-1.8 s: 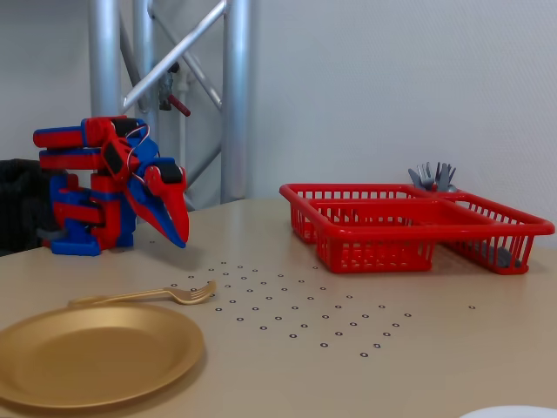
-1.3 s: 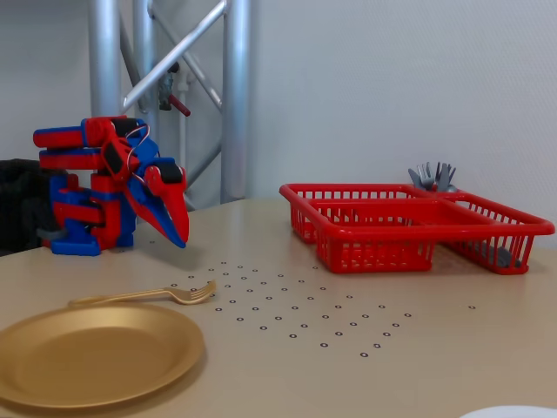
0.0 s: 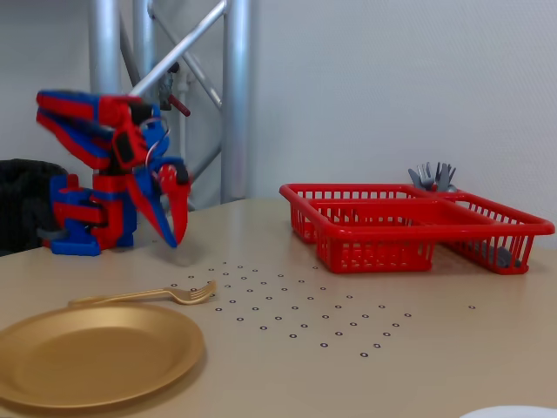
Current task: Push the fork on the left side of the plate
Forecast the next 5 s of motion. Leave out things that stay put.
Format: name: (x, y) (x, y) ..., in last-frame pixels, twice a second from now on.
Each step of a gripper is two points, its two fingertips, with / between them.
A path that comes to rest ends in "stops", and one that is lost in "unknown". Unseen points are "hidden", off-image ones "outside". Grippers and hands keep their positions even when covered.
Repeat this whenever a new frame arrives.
gripper: (187, 246)/(187, 246) (188, 238)/(188, 238) (163, 250)/(163, 250) (195, 266)/(195, 266) (211, 284)/(211, 284) (216, 293)/(216, 293) (209, 297)/(209, 297) (208, 296)/(208, 296) (225, 265)/(225, 265) (218, 280)/(218, 281) (208, 296)/(208, 296)

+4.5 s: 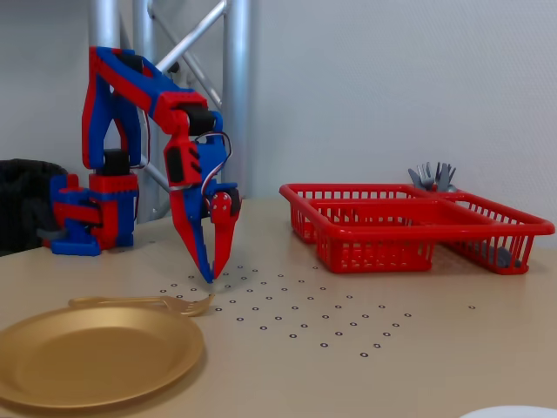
gripper: (218, 280)/(218, 281) (208, 296)/(208, 296) (204, 302)/(204, 302) (202, 313)/(202, 313) (199, 309)/(199, 309) (205, 216)/(205, 216) (123, 225)/(123, 225) (79, 263)/(79, 263) (75, 288)/(75, 288) (68, 297)/(68, 297) (65, 305)/(65, 305)

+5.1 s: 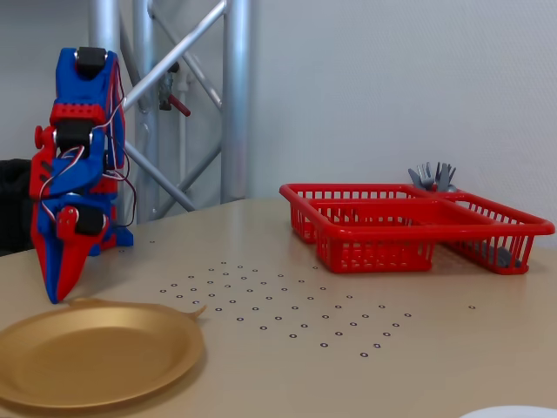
gold plastic fork: (139, 308) (139, 308) (140, 308) (142, 308) (144, 308) (144, 308) (144, 308) (144, 308) (144, 308) (151, 312) (152, 312)
gripper: (64, 307)/(64, 307) (65, 309)/(65, 309) (70, 310)/(70, 310) (75, 311)/(75, 311) (88, 317)/(88, 317) (86, 316)/(86, 316) (79, 299)/(79, 299) (87, 298)/(87, 298) (89, 299)/(89, 299) (95, 304)/(95, 304) (102, 300)/(102, 300)

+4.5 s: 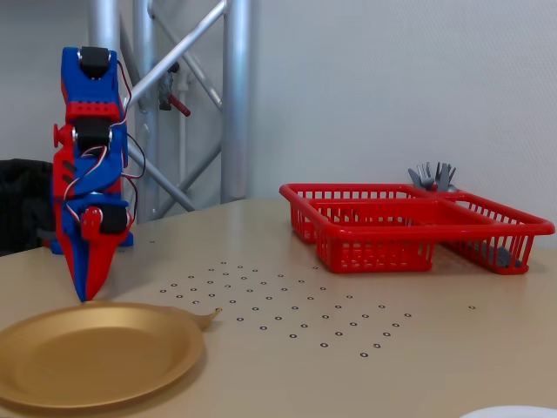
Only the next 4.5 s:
gripper: (95, 304)/(95, 304) (102, 300)/(102, 300) (170, 209)/(170, 209) (175, 230)/(175, 230) (167, 255)/(167, 255) (180, 253)/(180, 253) (187, 251)/(187, 251) stops

